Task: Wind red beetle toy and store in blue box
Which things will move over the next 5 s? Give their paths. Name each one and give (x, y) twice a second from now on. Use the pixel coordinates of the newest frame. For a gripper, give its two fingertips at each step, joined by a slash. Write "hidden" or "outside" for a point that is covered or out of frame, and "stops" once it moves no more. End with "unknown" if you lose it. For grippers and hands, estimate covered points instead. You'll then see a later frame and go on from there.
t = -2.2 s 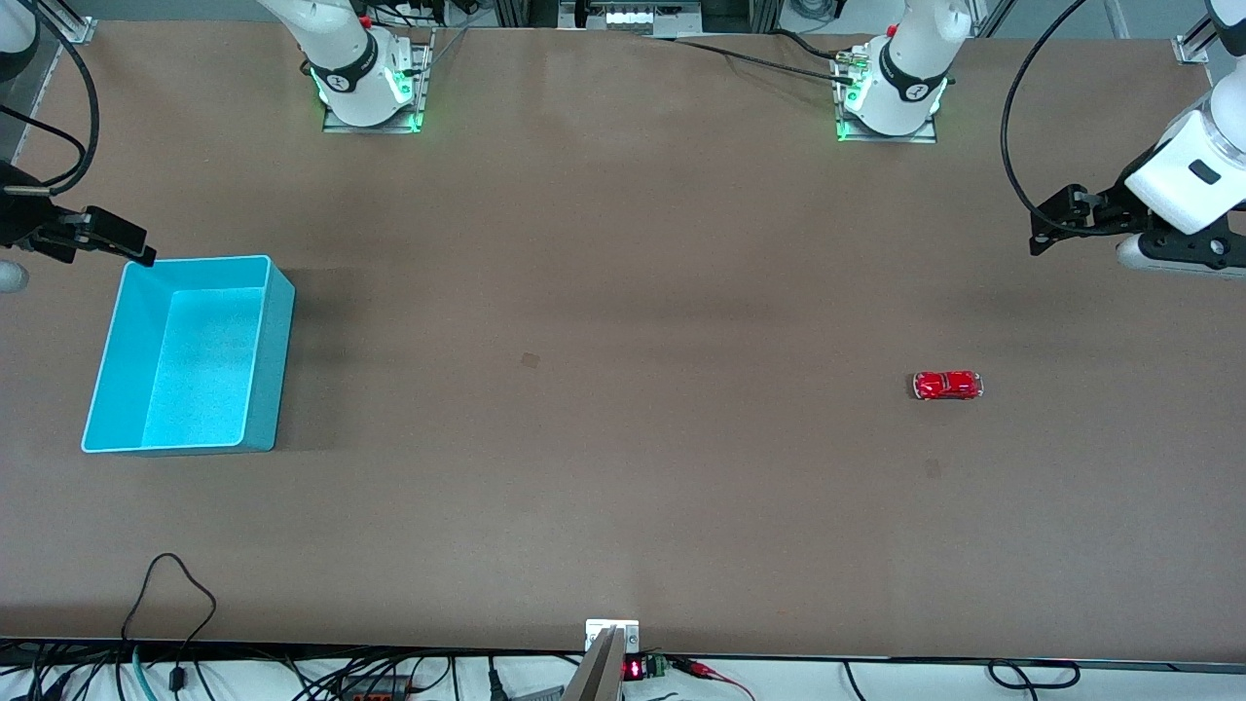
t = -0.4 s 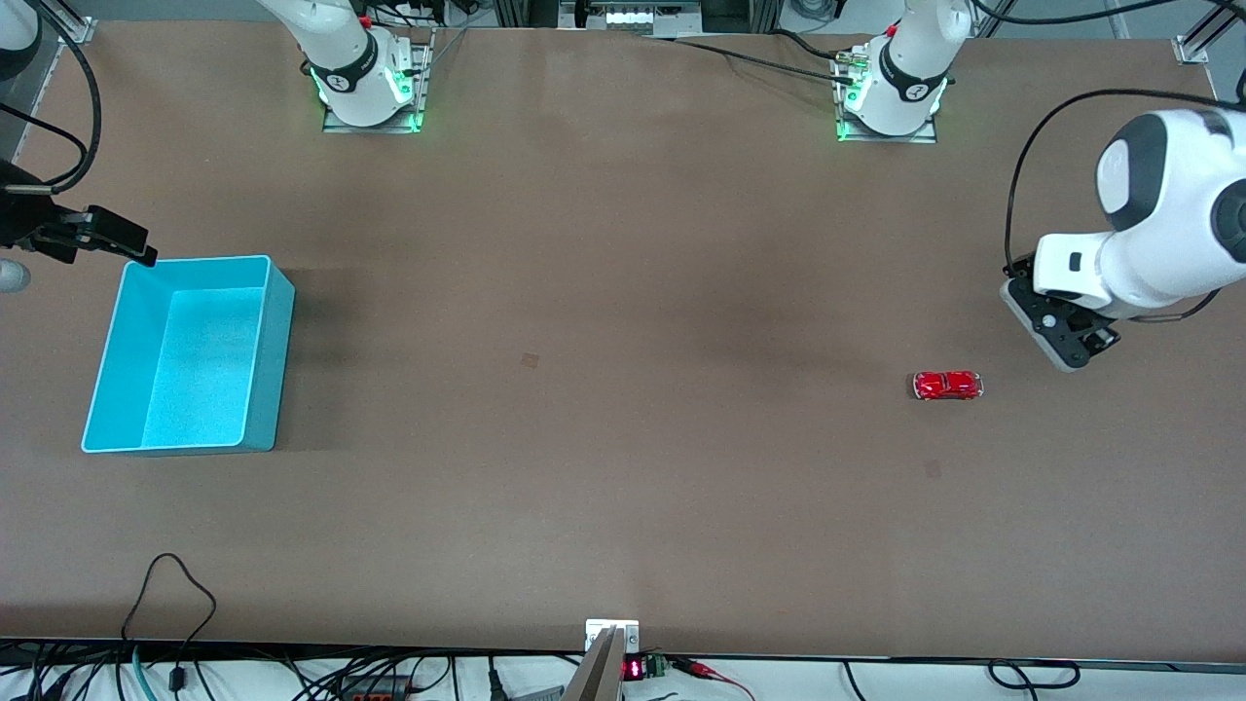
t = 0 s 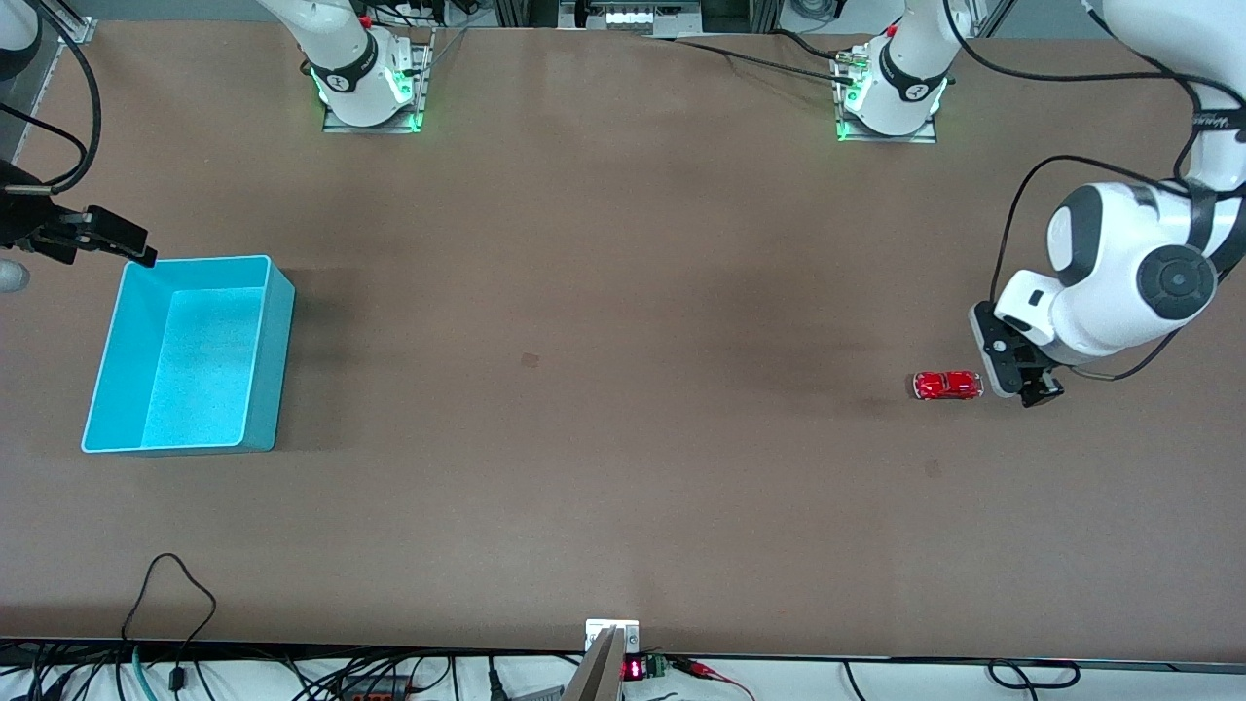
red beetle toy car: (946, 386) (946, 386) (946, 386) (947, 386) (948, 388) (974, 388) (1020, 388) (917, 388) (797, 388) (582, 388) (434, 388)
robot's left gripper: (988, 334)/(1008, 388) (966, 351)/(977, 403) (955, 360)/(962, 410) (949, 374)/(953, 398) (950, 375)/(953, 397) (976, 374)/(979, 396) (1023, 374)/(1027, 397) (1027, 363)/(1032, 409) (1056, 352)/(1067, 409) (1053, 324)/(1086, 380) (1074, 289)/(1127, 336)

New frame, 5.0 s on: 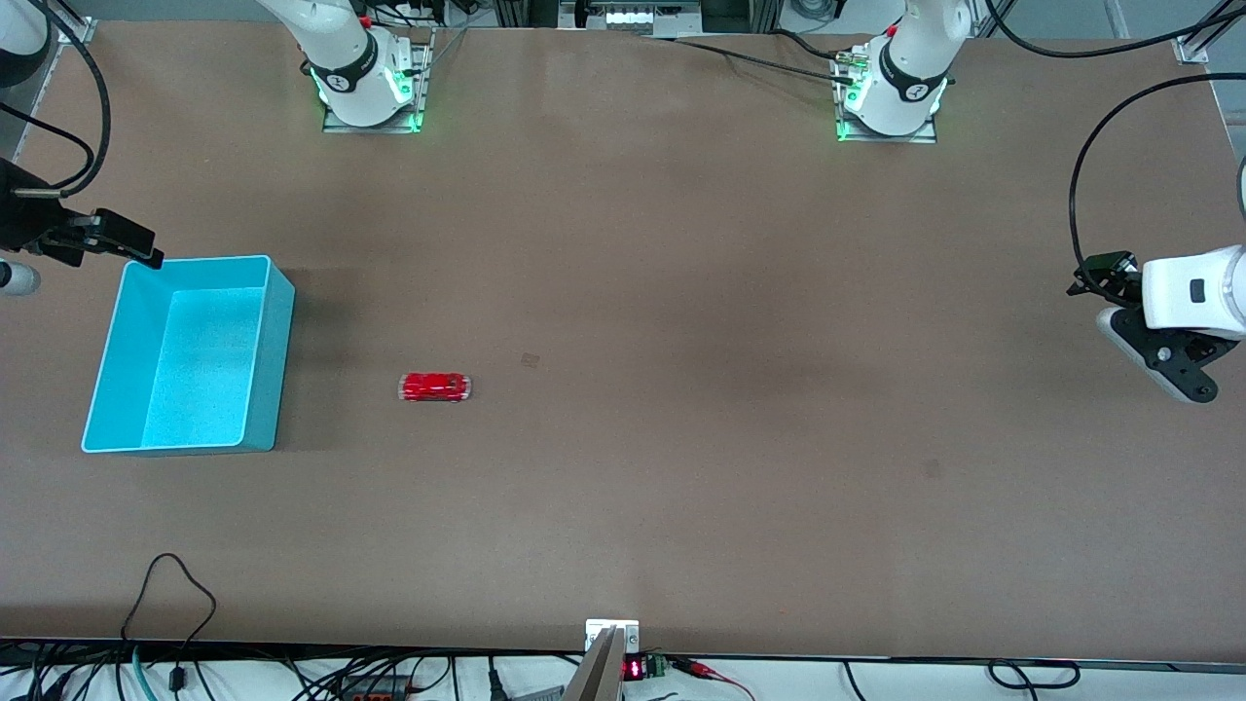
red beetle toy car: (436, 388) (374, 388) (321, 388) (321, 388) (321, 388) (321, 388) (321, 388) (321, 388) (321, 388) (308, 397) (295, 406)
robot's left gripper: (1074, 290)/(1126, 337) (1055, 262)/(1126, 295) (1058, 237)/(1143, 253) (1066, 239)/(1147, 241) (1053, 239)/(1133, 242) (1052, 233)/(1132, 236) (1045, 237)/(1124, 240) (1037, 238)/(1117, 243) stops
robot's right gripper: (87, 264)/(159, 266) (92, 267)/(163, 269) (153, 280)/(220, 275) (202, 347)/(263, 324) (244, 387)/(291, 348) (276, 407)/(300, 355) (300, 411)/(313, 361) (317, 411)/(328, 362) (320, 412)/(331, 366) (325, 404)/(331, 380) (301, 420)/(314, 395)

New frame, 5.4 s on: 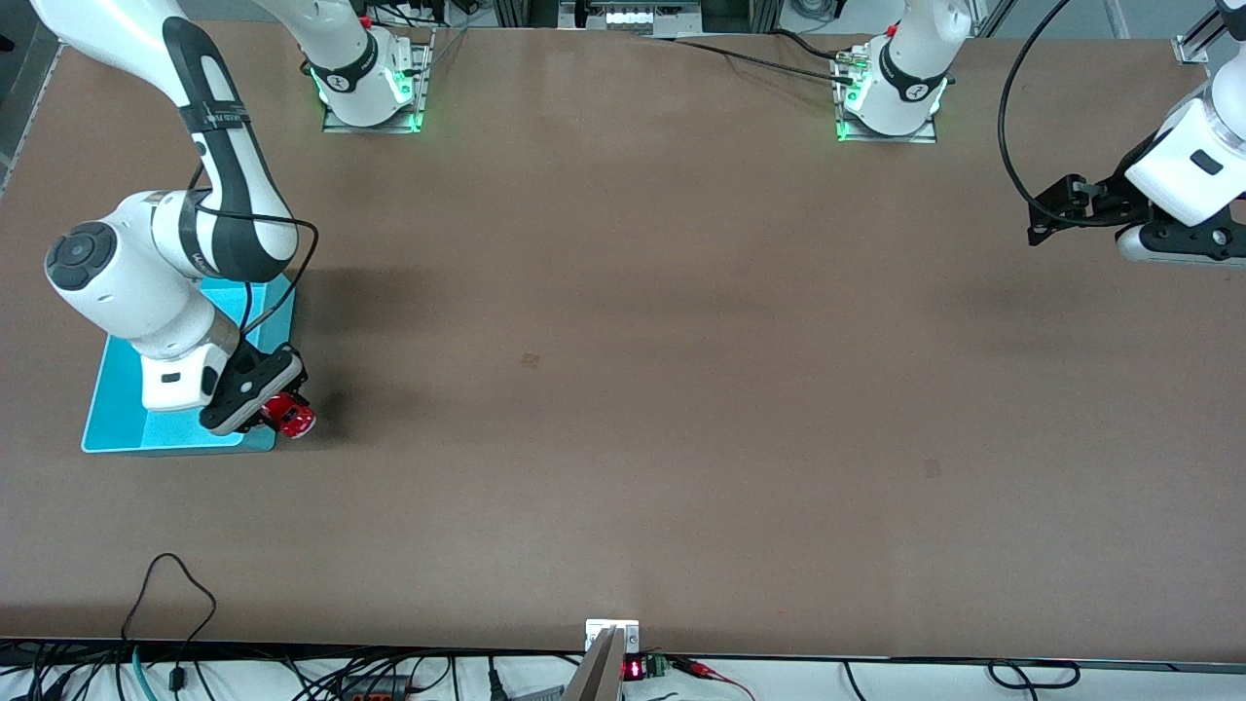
red beetle toy car: (284, 413) (235, 397) (193, 376) (190, 363) (205, 355) (217, 354) stops
robot's left gripper: (1034, 238)/(1114, 243) (1034, 238)/(1114, 243) (1034, 238)/(1114, 243) (1035, 238)/(1115, 243) (1036, 237)/(1116, 242) (1036, 237)/(1116, 242) (1038, 237)/(1118, 242) (1049, 230)/(1130, 234) (1049, 226)/(1131, 230) (1054, 215)/(1138, 219) (1055, 219)/(1139, 224)
robot's right gripper: (278, 428)/(302, 406) (229, 411)/(258, 399) (171, 388)/(200, 384) (174, 372)/(200, 372) (195, 365)/(219, 366) (206, 366)/(230, 367) (192, 369)/(231, 371) (139, 380)/(193, 382) (120, 362)/(180, 365) (80, 285)/(148, 287) (80, 257)/(153, 259)

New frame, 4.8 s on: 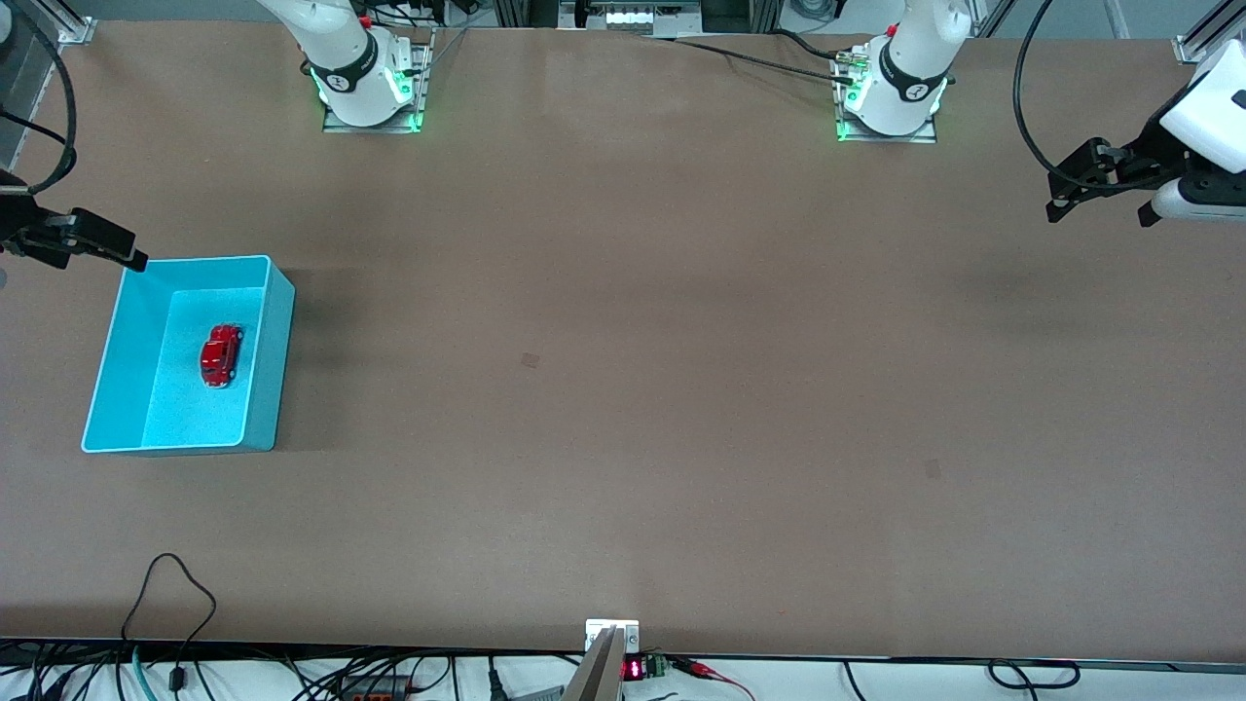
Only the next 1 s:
robot's right gripper: (74, 266)/(144, 269) (90, 248)/(161, 250) (95, 237)/(165, 239)

